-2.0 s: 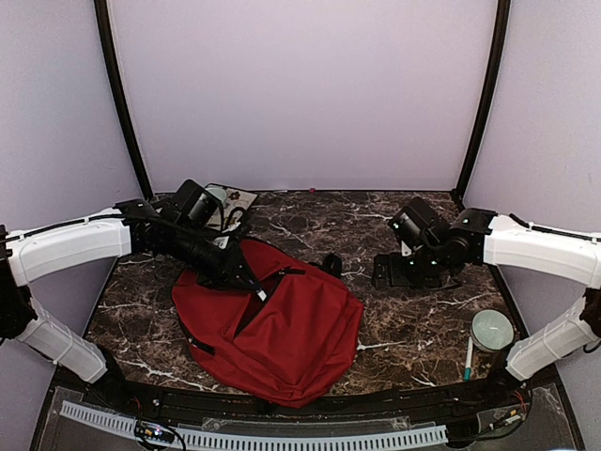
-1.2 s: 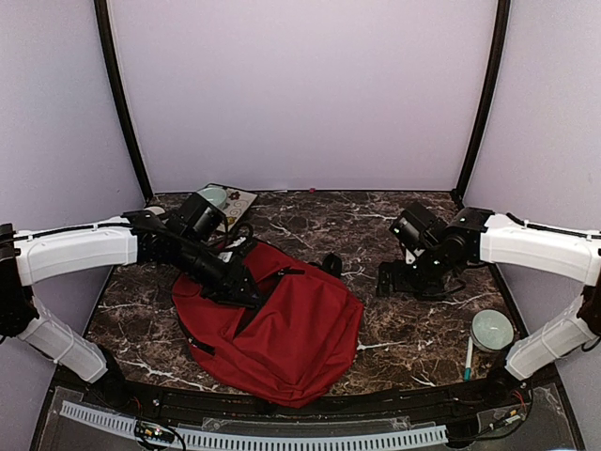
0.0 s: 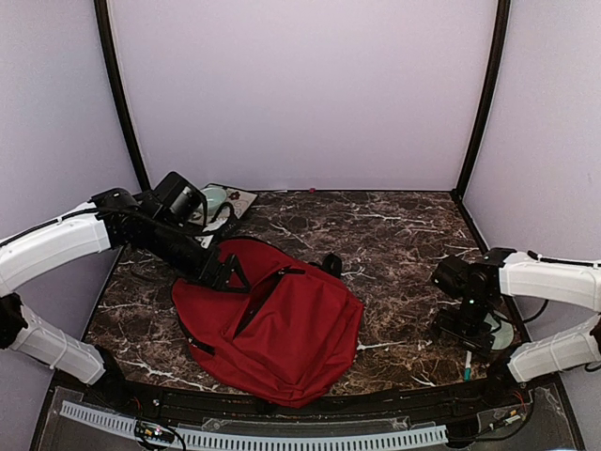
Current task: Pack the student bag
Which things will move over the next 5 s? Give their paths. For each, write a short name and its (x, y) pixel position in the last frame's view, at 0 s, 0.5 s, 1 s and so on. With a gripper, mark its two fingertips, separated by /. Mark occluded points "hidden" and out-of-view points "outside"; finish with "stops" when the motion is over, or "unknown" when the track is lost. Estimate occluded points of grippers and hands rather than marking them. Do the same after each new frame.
white marker with teal cap: (469, 359) (461, 351) (452, 341) (413, 319) (389, 314) (387, 317) (387, 316) (383, 299) (387, 261) (377, 237) (359, 220)
robot's left gripper: (224, 285)/(249, 289) (218, 282)/(244, 286) (216, 277)/(243, 279) (219, 274)/(245, 273) (220, 262)/(248, 259) (231, 259)/(257, 255) (231, 258)/(258, 252) (238, 251)/(262, 243) (252, 239)/(271, 228) (251, 231)/(270, 220) (230, 212)/(250, 200)
robot's right gripper: (437, 341)/(472, 359) (439, 338)/(472, 358) (429, 331)/(453, 345) (404, 318)/(408, 320) (384, 318)/(387, 318) (379, 321)/(396, 321) (385, 319)/(391, 319) (382, 306)/(384, 306) (383, 264)/(386, 264) (388, 238)/(390, 238) (357, 223)/(359, 223)

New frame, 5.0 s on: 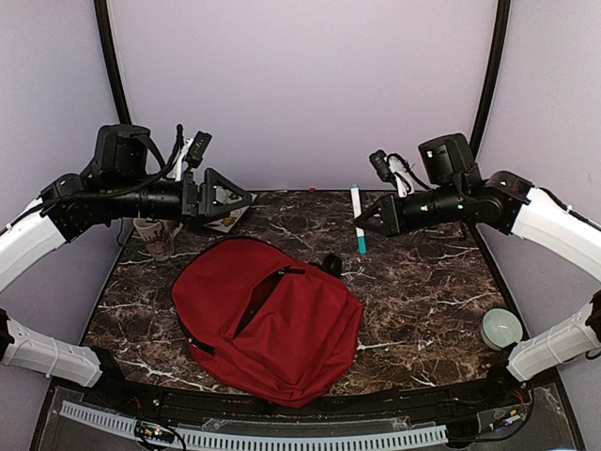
white marker with teal cap: (359, 220) (323, 247) (296, 272) (284, 277) (278, 282) (260, 283) (246, 283) (245, 288) (243, 293) (248, 304) (255, 316)
robot's left gripper: (230, 212)/(250, 200) (243, 221)/(257, 211) (263, 240)/(272, 232) (266, 253)/(271, 250) (264, 256)/(265, 255) (247, 259)/(249, 258) (231, 254)/(234, 254) (228, 260)/(231, 259) (233, 273)/(236, 272) (240, 287)/(243, 286) (242, 299)/(245, 298)
robot's right gripper: (357, 223)/(359, 223) (326, 248)/(327, 247) (295, 278)/(296, 276) (284, 283)/(285, 280) (282, 284)/(285, 280) (290, 275)/(322, 254) (325, 247)/(359, 240) (322, 248)/(355, 243) (323, 252)/(356, 246) (324, 261)/(356, 255) (323, 265)/(354, 260)

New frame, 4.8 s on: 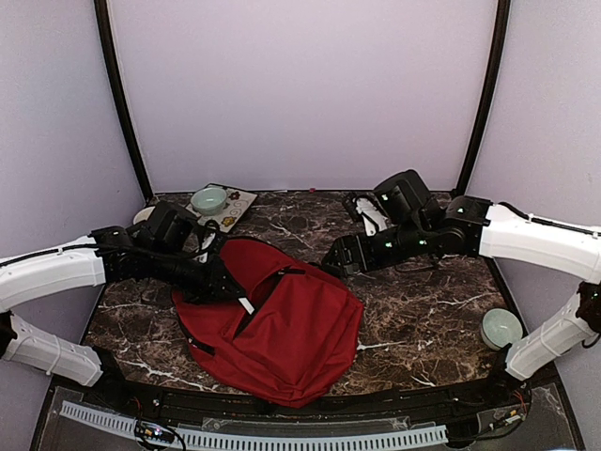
white marker with teal cap: (252, 311) (258, 321) (265, 329) (273, 327) (283, 324) hidden hidden hidden hidden hidden hidden
robot's left gripper: (241, 296)/(244, 295) (244, 304)/(247, 303) (251, 312)/(254, 311) (259, 312)/(262, 311) (272, 308)/(276, 307) (267, 306)/(282, 303) (258, 276)/(278, 273) (234, 263)/(255, 259) (234, 259)/(253, 254) (238, 260)/(257, 255) (239, 262)/(258, 257)
robot's right gripper: (323, 264)/(355, 258) (323, 266)/(354, 260) (327, 275)/(358, 270) (330, 275)/(361, 270) (330, 276)/(362, 271) (332, 273)/(362, 263) (312, 284)/(329, 259) (303, 285)/(308, 265) (300, 279)/(304, 264) (297, 276)/(300, 264) (297, 273)/(297, 272)

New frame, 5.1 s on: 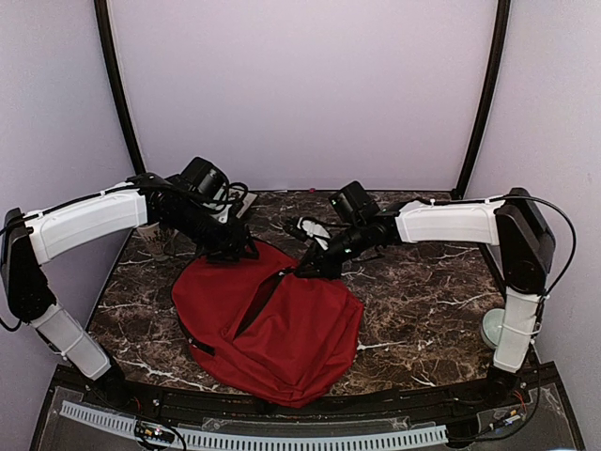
robot's left gripper: (239, 261)/(258, 256) (242, 262)/(259, 256) (238, 267)/(255, 261) (232, 271)/(249, 265) (230, 274)/(247, 268) (231, 273)/(248, 267) (237, 273)/(253, 267) (236, 280)/(252, 274) (236, 279)/(252, 273) stops
robot's right gripper: (297, 275)/(298, 272) (303, 275)/(303, 274) (296, 278)/(301, 269) (290, 286)/(293, 280) (292, 284)/(292, 284) (297, 289)/(298, 289) (303, 292)/(306, 289) (304, 292)/(307, 289) (310, 280)/(318, 270) (293, 296)/(300, 287) (294, 294)/(302, 284)

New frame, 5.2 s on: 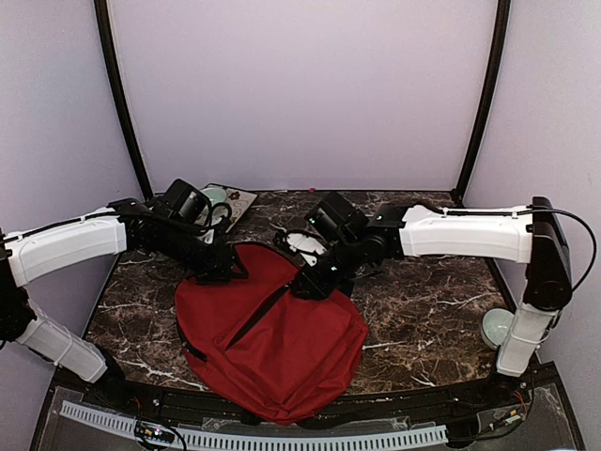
red backpack: (270, 332) (270, 332) (269, 332) (265, 334) (263, 335) (258, 324) (262, 326) (268, 330) (271, 333) stops
robot's left gripper: (231, 281)/(247, 275) (224, 285)/(240, 280) (221, 288)/(237, 283) (221, 289)/(237, 284) (221, 298)/(236, 292) (223, 299)/(238, 292) (244, 284)/(259, 277) (266, 287)/(281, 275) (283, 285)/(283, 285) (281, 287)/(281, 286) (280, 281)/(282, 279)
robot's right gripper: (294, 294)/(302, 286) (291, 302)/(294, 299) (286, 302)/(286, 302) (264, 318)/(265, 318) (293, 294)/(293, 294) (271, 259)/(271, 258) (270, 288)/(271, 287) (279, 291)/(279, 291) (282, 293)/(282, 293) (273, 306)/(273, 306) (269, 314)/(273, 309)

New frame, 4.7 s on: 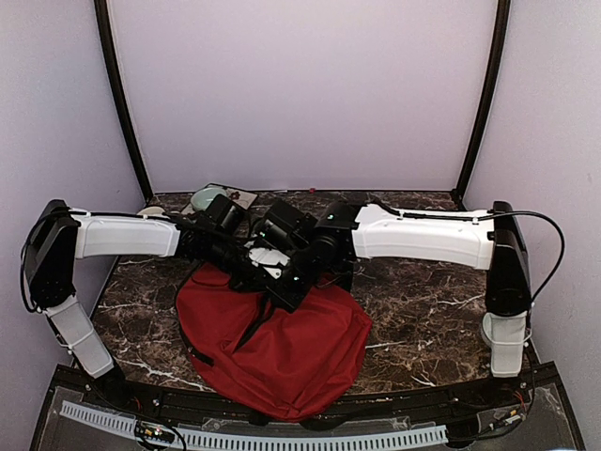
robot's left gripper: (281, 286)/(281, 286) (274, 269)/(281, 264) (270, 275)/(281, 274) (275, 302)/(290, 305) (270, 292)/(289, 297) (270, 303)/(285, 307) (278, 305)/(278, 305) (279, 303)/(279, 303) (283, 298)/(283, 298) stops
robot's right gripper: (274, 305)/(274, 305) (264, 305)/(272, 298) (329, 271)/(337, 268) (327, 268)/(335, 266) (331, 270)/(339, 268) (330, 273)/(338, 271) (331, 274)/(339, 272) (325, 270)/(335, 266) (314, 254)/(331, 240) (319, 263)/(334, 248) (308, 289)/(318, 277)

